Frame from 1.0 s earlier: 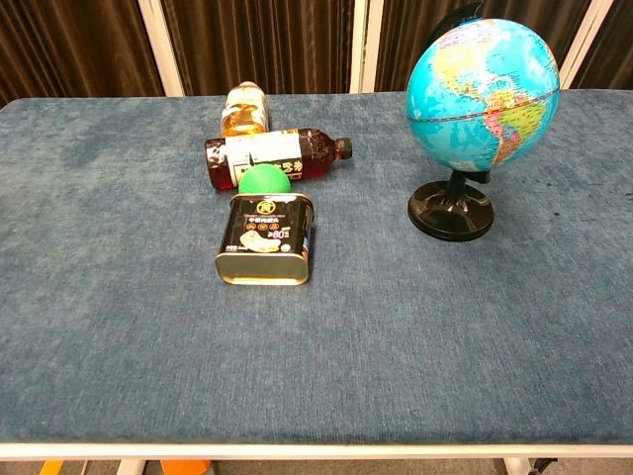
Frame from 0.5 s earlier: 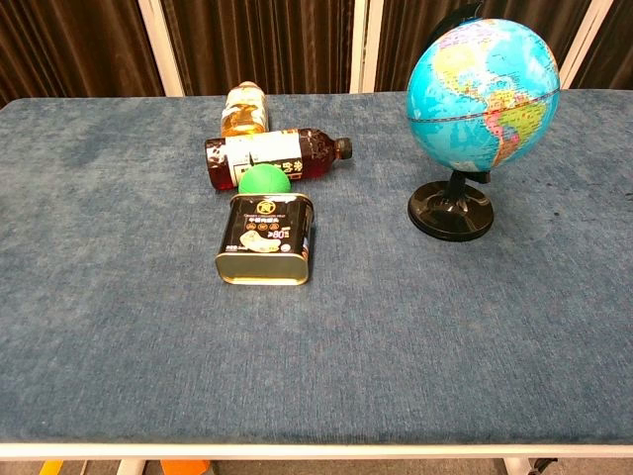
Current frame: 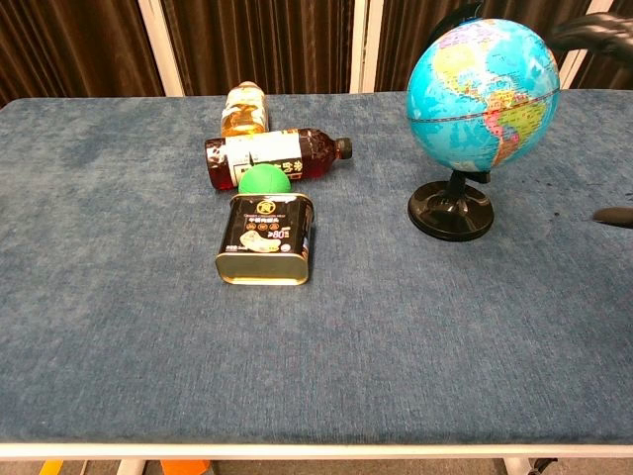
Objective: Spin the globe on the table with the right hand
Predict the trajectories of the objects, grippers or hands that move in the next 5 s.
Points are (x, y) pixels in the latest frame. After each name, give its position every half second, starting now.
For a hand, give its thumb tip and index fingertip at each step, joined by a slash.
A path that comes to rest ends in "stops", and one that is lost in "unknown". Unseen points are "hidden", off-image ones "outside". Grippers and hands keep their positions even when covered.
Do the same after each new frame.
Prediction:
right robot hand: (593, 216)/(542, 43) (565, 208)/(512, 46) (579, 193)/(534, 36) (584, 177)/(546, 37) (590, 200)/(542, 25) (582, 225)/(530, 62) (593, 212)/(551, 62) (608, 191)/(575, 37) (599, 237)/(550, 69) (598, 229)/(548, 76) (598, 207)/(558, 67)

